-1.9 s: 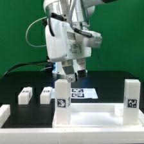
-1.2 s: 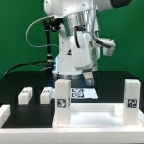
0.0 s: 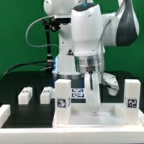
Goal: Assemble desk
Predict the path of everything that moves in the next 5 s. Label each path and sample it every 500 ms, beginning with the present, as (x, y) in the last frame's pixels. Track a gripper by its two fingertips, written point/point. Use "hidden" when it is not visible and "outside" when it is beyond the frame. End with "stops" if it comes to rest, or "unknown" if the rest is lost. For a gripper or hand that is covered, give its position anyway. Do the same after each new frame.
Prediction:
white desk top with two legs: (97, 113) (97, 113) (94, 112) (94, 112) (93, 111) (87, 109) (91, 107) (95, 105) (92, 104) (85, 103) (80, 104)
gripper: (95, 104)/(95, 113) (95, 106)/(95, 112) (96, 109)/(96, 109) (96, 109)/(96, 109) (91, 108)/(91, 109) (73, 107)/(75, 107) (68, 107)/(70, 107) (69, 110)/(71, 109) (65, 109)/(67, 109) (65, 109)/(66, 108) (80, 116)/(80, 115)

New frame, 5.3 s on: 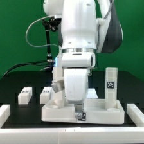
white desk top with two legs: (83, 107) (88, 109) (94, 111) (97, 114) stops
gripper: (79, 118)/(79, 118) (83, 118)/(83, 117) (98, 124)/(97, 124) (97, 126)/(96, 123) (96, 128)/(95, 122) (96, 128)/(95, 121) (86, 85)/(92, 83) (81, 88)/(97, 86) (22, 60)/(49, 59) (18, 63)/(46, 61) (11, 78)/(34, 76)

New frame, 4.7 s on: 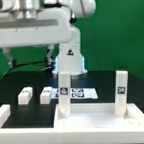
gripper: (13, 70)/(40, 67) (16, 82)/(37, 81) (19, 82)/(39, 80) (28, 83)/(46, 80) (29, 84)/(46, 82) (29, 87)/(46, 85) (33, 91)/(50, 90) (36, 94)/(52, 93) (37, 96)/(53, 95) (41, 95)/(48, 95) (41, 95)/(48, 95)

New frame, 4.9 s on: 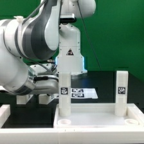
white desk leg: (48, 96) (48, 96) (49, 72) (65, 70) (85, 69) (84, 66) (88, 61) (107, 63) (125, 64) (126, 75) (122, 79)
gripper: (41, 95)/(48, 95) (41, 95)/(48, 95) (42, 69)/(50, 67) (47, 68)/(54, 67) (79, 63)/(88, 62) (79, 54)/(89, 53) (83, 46)/(94, 44) (116, 46)/(128, 44) (122, 47)/(134, 45) (119, 59)/(131, 59) (117, 62)/(129, 62)

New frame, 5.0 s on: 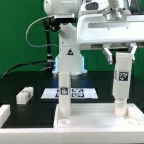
white desk leg: (122, 79) (136, 88) (135, 95) (136, 95) (133, 95) (132, 96) (133, 99) (133, 100) stops
gripper: (117, 62)/(129, 62) (131, 71)/(142, 70) (129, 78)/(141, 77) (131, 78)/(143, 78) (127, 77)/(138, 76) (126, 79)/(137, 78) (127, 83)/(138, 82) (127, 83)/(139, 82) (121, 84)/outside (120, 84)/outside (125, 81)/outside

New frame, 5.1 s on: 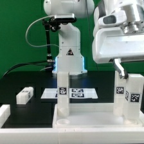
white desk leg: (133, 100) (133, 100) (132, 100) (132, 101) (133, 101) (134, 101) (132, 101) (131, 101) (130, 101) (132, 101) (135, 102)
gripper: (128, 78)/outside (126, 79)/outside (111, 86)/(139, 84) (120, 86)/outside (126, 86)/outside (129, 85)/(143, 85) (128, 85)/(139, 87) (132, 85)/(138, 87) (126, 86)/outside (127, 86)/outside (115, 88)/(142, 85)

